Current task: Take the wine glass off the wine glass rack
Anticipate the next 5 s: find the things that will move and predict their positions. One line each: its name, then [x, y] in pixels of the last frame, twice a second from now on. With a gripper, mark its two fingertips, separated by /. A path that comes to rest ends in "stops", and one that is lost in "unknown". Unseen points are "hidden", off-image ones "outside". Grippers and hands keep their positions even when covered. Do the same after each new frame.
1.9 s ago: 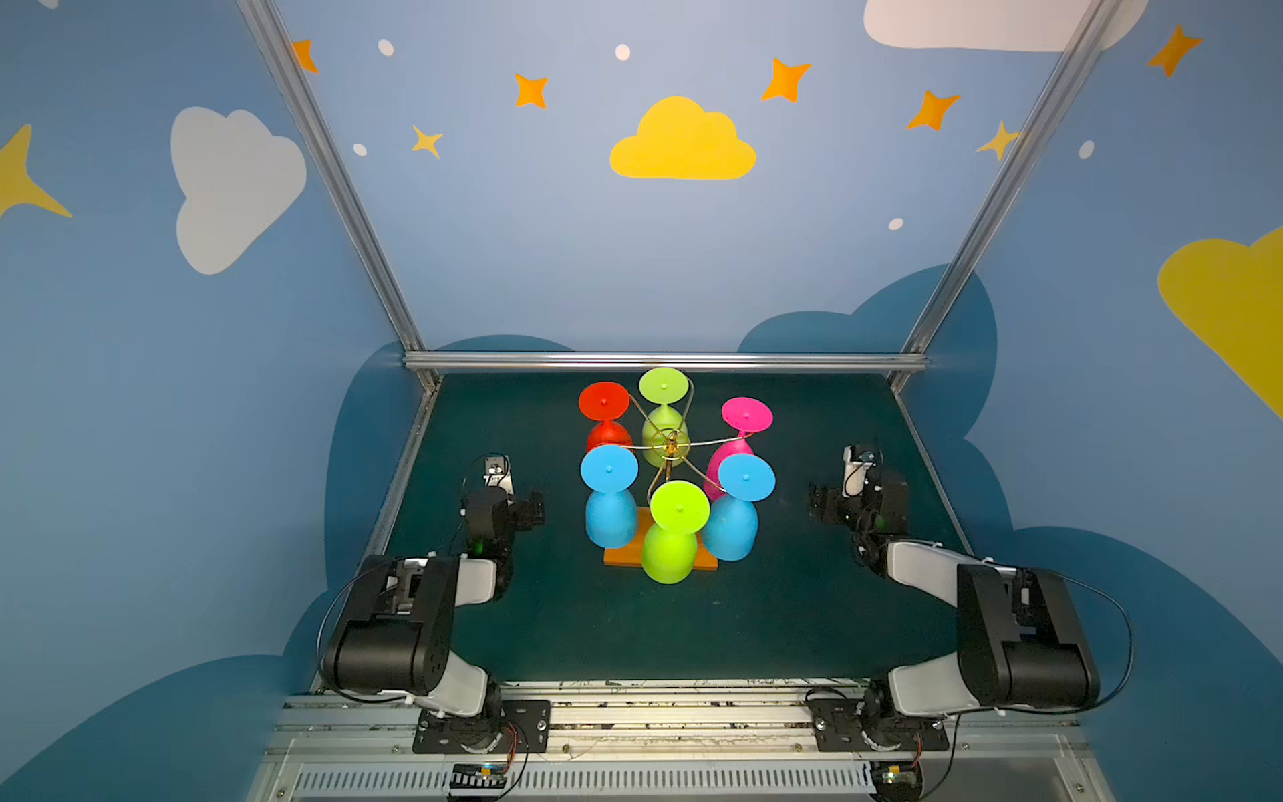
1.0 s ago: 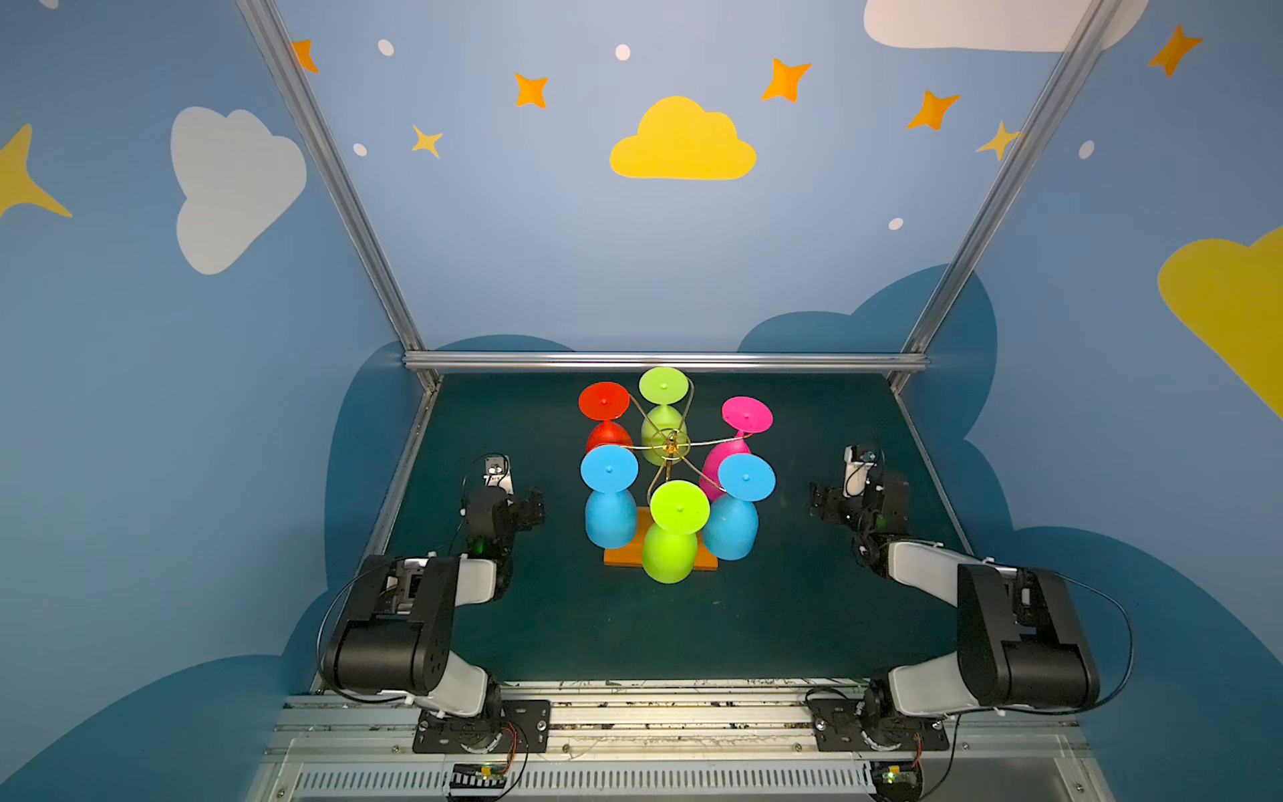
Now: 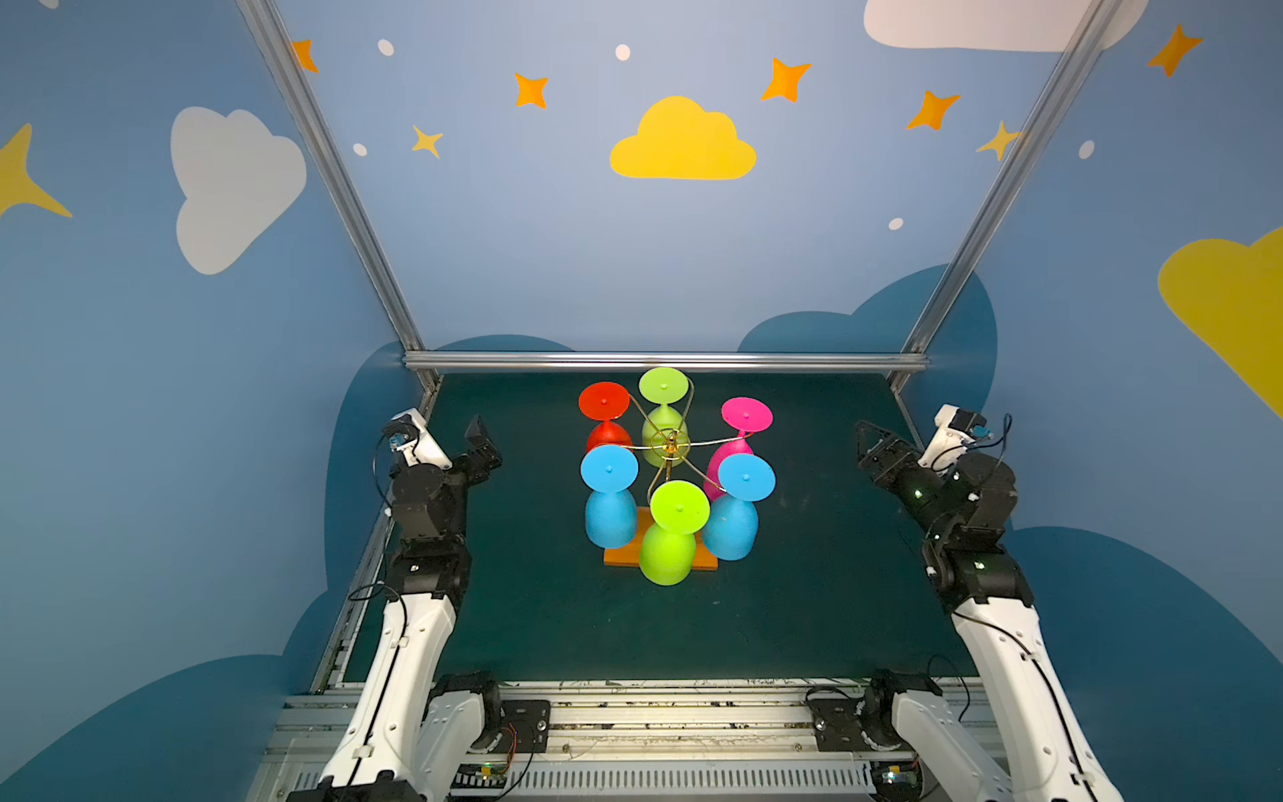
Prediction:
pink wine glass: [736, 449] [736, 449] [736, 449] [738, 447] [738, 437] [742, 443] [732, 449] [721, 442] [750, 414] [766, 391] [760, 375]
robot's left gripper: [426, 439]/[478, 418] [455, 420]/[505, 408] [455, 419]/[505, 407] [454, 418]/[504, 407] [454, 419]/[504, 407] [454, 419]/[504, 407] [455, 421]/[504, 409] [454, 420]/[503, 408] [453, 420]/[503, 408] [508, 353]/[542, 356] [669, 357]/[685, 373]
robot's right gripper: [861, 423]/[889, 440] [793, 395]/[800, 410] [763, 396]/[766, 408] [757, 401]/[758, 405] [758, 398]/[758, 399] [768, 400]/[768, 400] [752, 414]/[752, 414] [732, 400]/[732, 400] [750, 374]/[750, 374] [808, 357]/[808, 357] [811, 325]/[811, 325]

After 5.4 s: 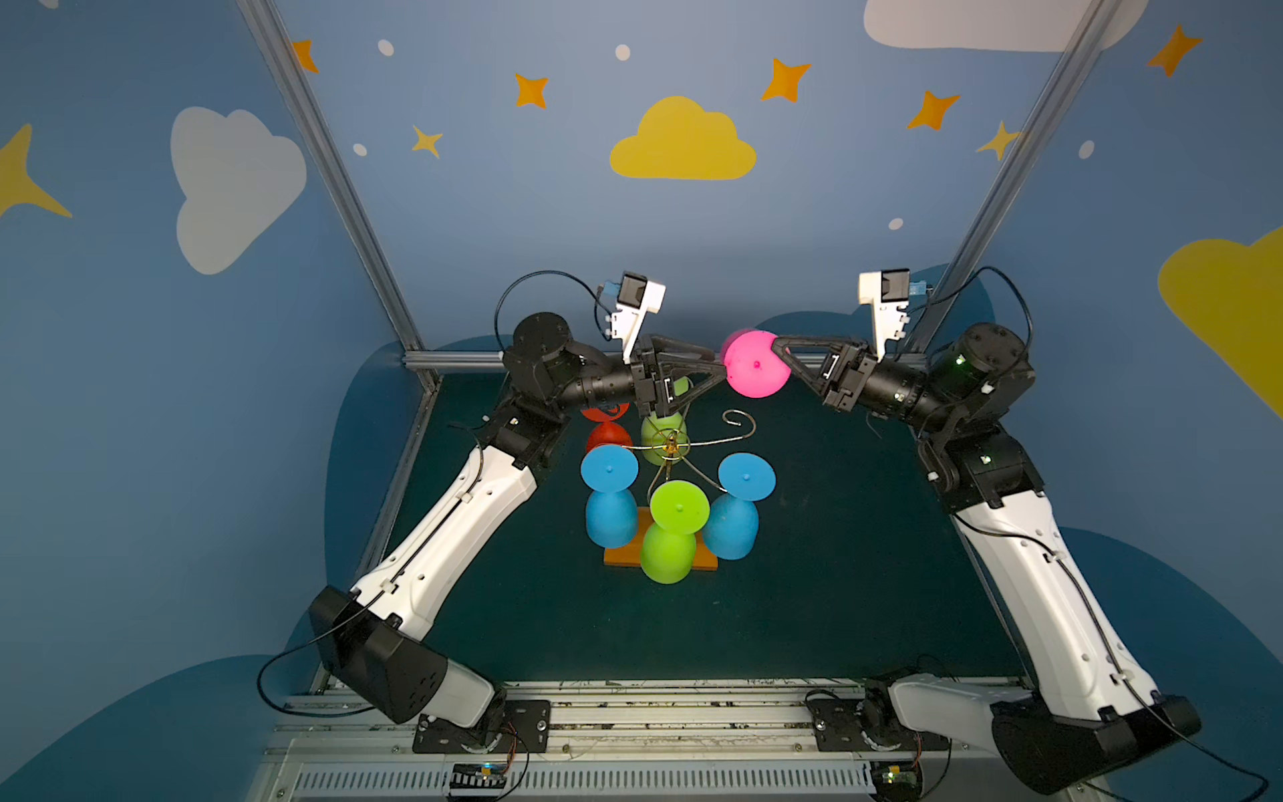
pink wine glass: [756, 363] [743, 356] [732, 340] [731, 344] [734, 350] [737, 352] [740, 352] [761, 350] [776, 363] [765, 377] [751, 372]
robot's left gripper: [713, 353]/[724, 370] [740, 365]/[744, 371] [733, 347]/[733, 347] [722, 331]/[722, 331] [725, 334]/[725, 334] [725, 337]/[725, 337] [724, 336]/[724, 335] [682, 326]/[695, 322] [697, 330]/[723, 364] [715, 325]/[729, 345] [720, 337]/[720, 338]
robot's right gripper: [775, 343]/[775, 343] [761, 349]/[761, 349] [766, 362]/[780, 347] [771, 397]/[812, 354] [735, 381]/[770, 331] [714, 377]/[746, 330] [713, 373]/[741, 337] [740, 371]/[774, 345] [759, 382]/[796, 359] [745, 399]/[781, 376] [740, 400]/[776, 376]

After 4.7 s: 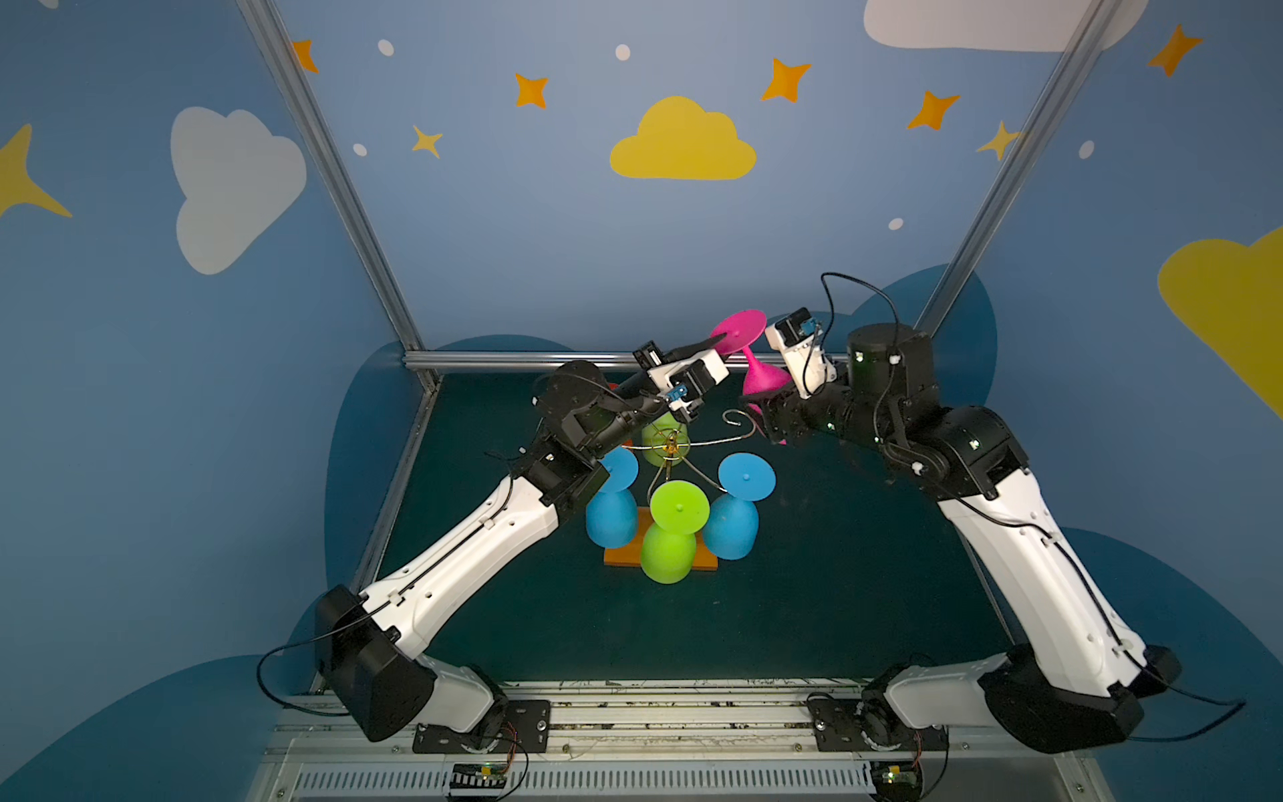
pink wine glass: [760, 379] [744, 367] [728, 355] [731, 366] [730, 370] [745, 378] [770, 392] [796, 407] [792, 412] [774, 416] [770, 421]
robot's left gripper: [724, 334]/[730, 344] [714, 340]/[714, 340] [657, 329]/[657, 330] [659, 341]/[659, 341] [662, 347]/[662, 347] [649, 341]/[670, 353] [536, 345]/[595, 358] [447, 415]/[505, 405] [440, 421]/[495, 407] stops
robot's right gripper: [742, 401]/[778, 376] [737, 403]/[778, 375] [803, 397]/[843, 365] [798, 381]/[821, 365] [784, 370]/[791, 365] [785, 363]/[785, 363] [868, 365]/[868, 365] [862, 408]/[862, 408] [820, 399]/[821, 399] [799, 401]/[799, 401] [794, 409]/[794, 409]

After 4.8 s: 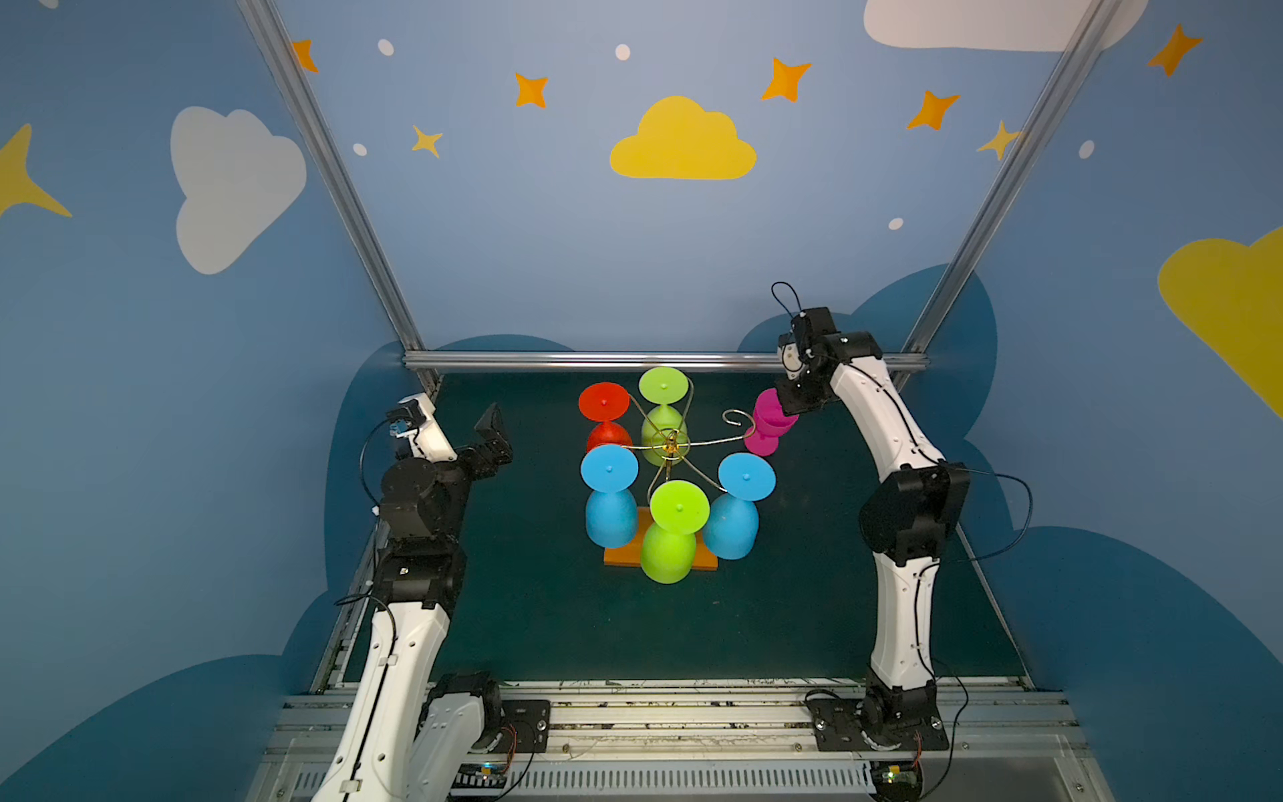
blue wine glass: [736, 509] [736, 509] [736, 509] [736, 509] [736, 509] [736, 509] [736, 509] [741, 492] stops
robot's right gripper: [794, 405]/[794, 405] [790, 411]/[795, 410] [791, 397]/[805, 396] [820, 380]/[833, 385] [801, 443]/[808, 448] [768, 458]/[773, 463] [758, 468]/[761, 471] [759, 464]/[759, 464] stops

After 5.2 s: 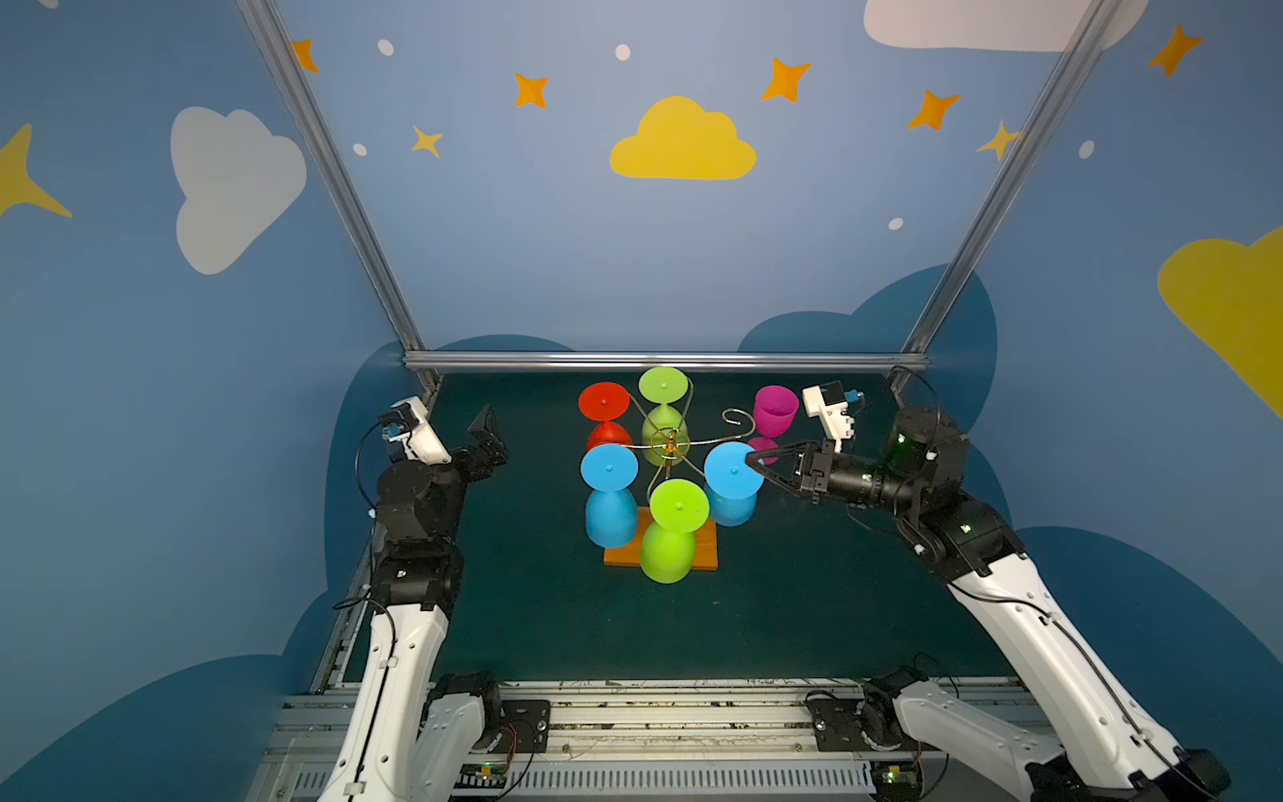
blue wine glass: [734, 485] [726, 479] [722, 465] [746, 459] [800, 455] [807, 388] [782, 360] [760, 356] [760, 349] [738, 330] [740, 340]
robot's left gripper: [435, 425]/[489, 409] [435, 426]/[488, 409] [434, 425]/[488, 409] [433, 426]/[487, 409] [467, 387]/[507, 380] [611, 344]/[625, 353] [715, 348]/[723, 360] [753, 367]/[755, 374] [752, 361]/[752, 361] [733, 337]/[733, 337] [733, 344]/[733, 344]
robot's right gripper: [748, 459]/[748, 459] [741, 454]/[741, 454] [736, 440]/[736, 441] [763, 435]/[763, 435] [817, 436]/[817, 436] [844, 363]/[844, 363] [800, 350]/[800, 350] [776, 350]/[777, 350] [779, 350]/[788, 342] [796, 389]/[834, 355] [756, 381]/[790, 330]

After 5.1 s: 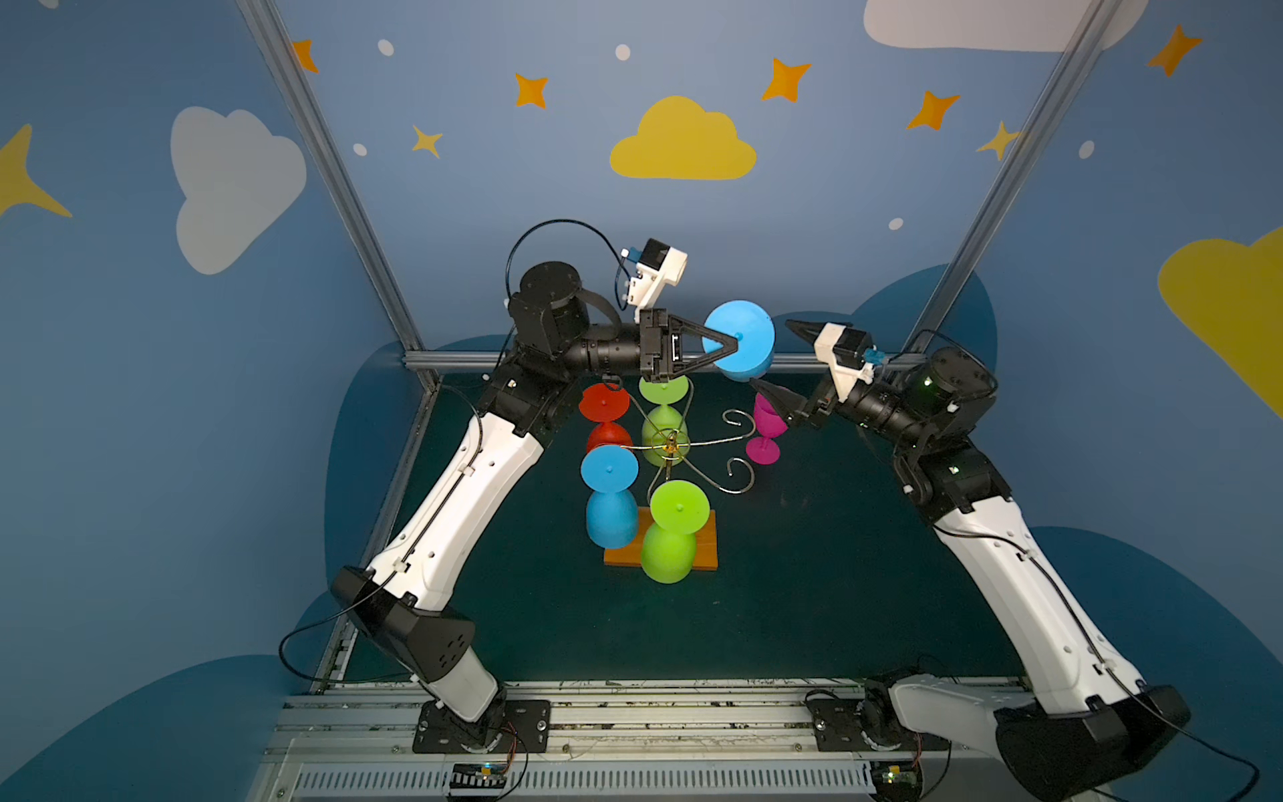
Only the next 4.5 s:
blue wine glass: [740, 341] [740, 341] [740, 341] [773, 346] [815, 361] [801, 378] [790, 384] [779, 390] [778, 384] [752, 363]
robot's left gripper: [733, 345]/[733, 344] [732, 344]/[732, 344] [732, 343]/[732, 343] [711, 331]/[725, 337] [720, 323]/[740, 352] [726, 314]/[744, 343] [732, 319]/[748, 349] [740, 331]/[745, 340] [729, 335]/[729, 336] [686, 335]/[686, 335]
robot's right gripper: [754, 377]/[787, 326] [730, 372]/[756, 319] [723, 371]/[744, 327] [755, 370]/[785, 337] [802, 395]/[838, 374] [785, 405]/[819, 387] [767, 410]/[799, 391] [759, 416]/[790, 396] [770, 402]/[810, 377] [836, 386]/[872, 370]

